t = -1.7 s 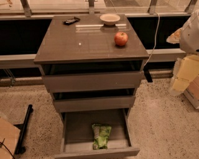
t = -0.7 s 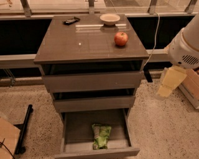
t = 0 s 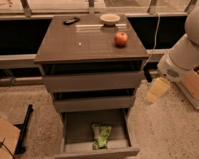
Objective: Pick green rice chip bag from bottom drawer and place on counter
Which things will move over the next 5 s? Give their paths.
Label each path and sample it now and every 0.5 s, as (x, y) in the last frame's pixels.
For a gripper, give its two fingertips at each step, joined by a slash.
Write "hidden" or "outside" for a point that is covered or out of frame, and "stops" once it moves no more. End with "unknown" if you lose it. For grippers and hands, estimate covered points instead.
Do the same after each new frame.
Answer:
robot gripper: (147, 103)/(161, 64) (145, 104)/(161, 67) (138, 110)/(158, 81) (128, 118)/(153, 99) (124, 120)/(152, 105) (116, 120)/(145, 112) (110, 121)/(139, 117) (105, 122)/(133, 123) (102, 124)/(128, 128) (103, 124)/(128, 130) (102, 125)/(126, 135)

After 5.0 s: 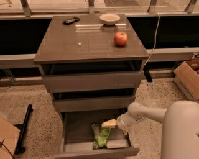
green rice chip bag: (101, 136) (101, 136) (101, 136) (101, 136) (100, 136) (98, 136) (97, 136) (98, 136) (100, 137) (106, 134) (111, 127)
robot gripper: (102, 125)/(126, 135) (101, 130)/(122, 141) (98, 133)/(118, 144) (95, 134)/(113, 146) (92, 136)/(108, 147) (94, 140)/(102, 146) (96, 142)/(99, 145) (97, 142)/(100, 144) (102, 138)/(104, 140) (109, 133)/(112, 136) (116, 125)/(118, 128)

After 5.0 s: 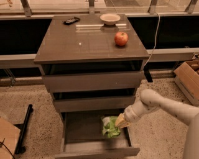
green rice chip bag: (111, 127) (116, 110) (118, 94) (119, 78) (119, 73) (121, 75) (126, 80) (132, 80) (132, 66) (128, 51) (113, 34)
robot gripper: (116, 125)/(118, 128) (120, 108)/(122, 110) (121, 90)/(123, 91) (120, 72)/(123, 72) (120, 66)/(124, 65) (123, 67)/(126, 67) (128, 71)/(131, 71) (134, 71)/(138, 70) (136, 56)/(140, 55) (132, 41)/(136, 40) (117, 24)/(121, 23)

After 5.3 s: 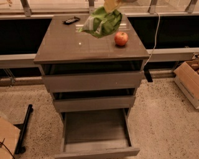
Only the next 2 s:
green rice chip bag: (103, 23) (93, 31) (87, 37) (83, 40) (83, 40)
robot gripper: (108, 12)/(111, 11) (97, 23)/(100, 22) (93, 30)/(96, 30) (90, 34)/(94, 35) (90, 35)/(93, 35)

